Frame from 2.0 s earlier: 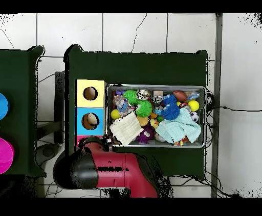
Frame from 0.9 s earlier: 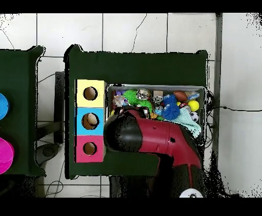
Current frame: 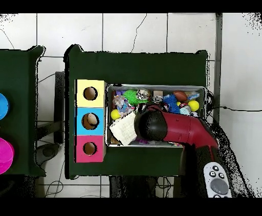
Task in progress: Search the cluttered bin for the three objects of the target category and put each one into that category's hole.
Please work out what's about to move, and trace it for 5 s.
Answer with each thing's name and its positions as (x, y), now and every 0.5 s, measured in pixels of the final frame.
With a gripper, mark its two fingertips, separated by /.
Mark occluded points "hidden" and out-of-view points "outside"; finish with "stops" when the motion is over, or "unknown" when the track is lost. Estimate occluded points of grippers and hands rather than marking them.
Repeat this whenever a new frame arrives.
gripper: (151, 103)/(160, 103) (150, 99)/(159, 98) (150, 98)/(159, 97) (150, 101)/(158, 100) (152, 107)/(160, 106) (156, 115)/(164, 115) (155, 120)/(162, 119) (154, 120)/(162, 119) (155, 125)/(155, 125) (154, 125)/(154, 125) (151, 120)/(151, 120)

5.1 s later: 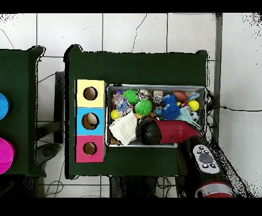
yellow plush duck: hidden hidden (145, 113) (134, 115) (115, 125) (103, 137) (97, 150) (95, 154) (92, 152) stops
gripper: (149, 117)/(149, 117) (145, 113)/(145, 113) (144, 109)/(144, 109) (131, 113)/(131, 113) (108, 123)/(108, 123) (98, 140)/(98, 140) (95, 147)/(95, 147) (93, 151)/(93, 151) (90, 149)/(90, 149) (83, 146)/(91, 147) (83, 147)/(91, 148)

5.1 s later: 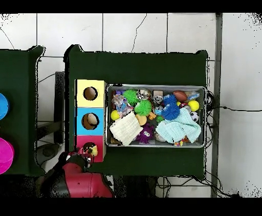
gripper: (83, 147)/(91, 148) (80, 150)/(88, 151) (79, 143)/(88, 144) (90, 143)/(90, 143) (90, 153)/(90, 153) (93, 156)/(93, 156) (94, 157)/(94, 157) (92, 155)/(92, 155) (90, 153)/(90, 153) (95, 143)/(95, 143) (114, 122)/(114, 122)

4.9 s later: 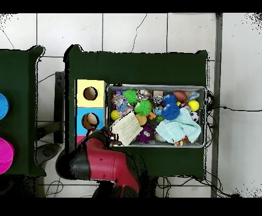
green spiky ball: (143, 108) (143, 108) (143, 108) (143, 108) (143, 108) (143, 108) (144, 108) (146, 108) (150, 104) (154, 101) (149, 104)
gripper: (110, 126)/(110, 126) (128, 110)/(128, 110) (135, 103)/(144, 104) (131, 104)/(140, 105) (125, 111)/(133, 112) (125, 113)/(132, 113) (132, 112)/(139, 112) (140, 112)/(147, 113) (149, 105)/(156, 107) (154, 98)/(162, 100) (160, 97)/(168, 99)

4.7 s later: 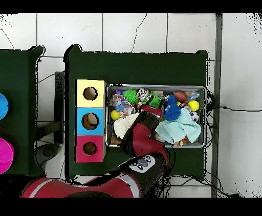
green spiky ball: (153, 100) (147, 107) (146, 108) (146, 108) (146, 108) (146, 108) (146, 108) (146, 108) (148, 108) hidden hidden
gripper: (157, 96)/(165, 98) (163, 103)/(170, 106) (161, 107)/(169, 109) (162, 106)/(170, 108) (167, 107)/(175, 109) (172, 108)/(180, 111) (162, 104)/(170, 106) (144, 92)/(152, 93) (140, 82)/(149, 83) (145, 74)/(154, 74) (147, 68)/(155, 68)

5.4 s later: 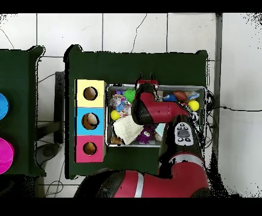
green spiky ball: hidden hidden hidden (150, 107) (149, 108) (149, 111) (148, 123) (144, 136) (140, 137) hidden (155, 121)
gripper: (145, 73)/(153, 73) (145, 80)/(153, 81) (139, 80)/(147, 80) (134, 86)/(142, 85) (134, 91)/(142, 91) (138, 93)/(146, 93) (150, 106)/(157, 108) (152, 134)/(159, 137) (142, 133)/(150, 135) (130, 94)/(139, 93) (123, 81)/(132, 80)

